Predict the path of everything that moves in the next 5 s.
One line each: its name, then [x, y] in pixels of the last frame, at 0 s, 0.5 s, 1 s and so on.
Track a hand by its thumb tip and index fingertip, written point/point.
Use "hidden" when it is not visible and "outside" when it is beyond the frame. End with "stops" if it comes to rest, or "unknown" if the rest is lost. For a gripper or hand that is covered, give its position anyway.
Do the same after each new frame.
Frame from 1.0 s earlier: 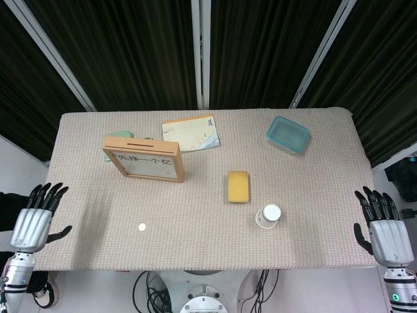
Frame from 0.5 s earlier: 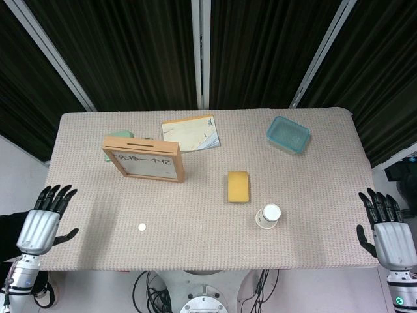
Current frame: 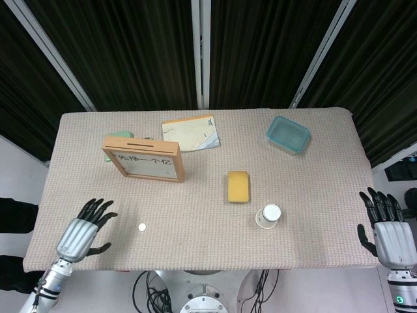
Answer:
small silver coin: [142, 227] [142, 227] [142, 227] [142, 227] [142, 227] [142, 227] [142, 226] [141, 226] [141, 226] [139, 223] [102, 185]
left robot hand: [110, 245]/[117, 215] [129, 242]/[135, 224] [136, 240]/[141, 228] [137, 238]/[142, 228] [139, 235]/[143, 227] [142, 231]/[145, 226] [143, 230]/[144, 222] [141, 228]/[142, 222] [141, 228]/[140, 224] [137, 225]/[137, 222] [100, 187]/[98, 184]
right robot hand: [360, 225]/[361, 193] [360, 226]/[360, 194] [361, 226]/[362, 194] [362, 227]/[363, 195] [363, 227]/[364, 195] [368, 229]/[370, 197] [371, 229]/[374, 197] stops

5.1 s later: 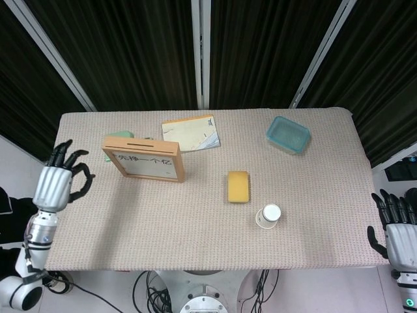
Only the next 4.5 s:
small silver coin: [93, 176] [105, 140] [135, 143] [135, 144] [135, 145] [136, 145] [136, 145] [137, 155] [137, 170] [136, 170]
left robot hand: [91, 178]/[89, 175] [103, 143]/[102, 139] [132, 145]/[131, 141] [133, 146]/[132, 142] [133, 147]/[132, 143] [134, 147]/[133, 143] [134, 147]/[133, 143] [134, 145]/[136, 138] [117, 159]/[121, 140] [92, 181]/[95, 153]

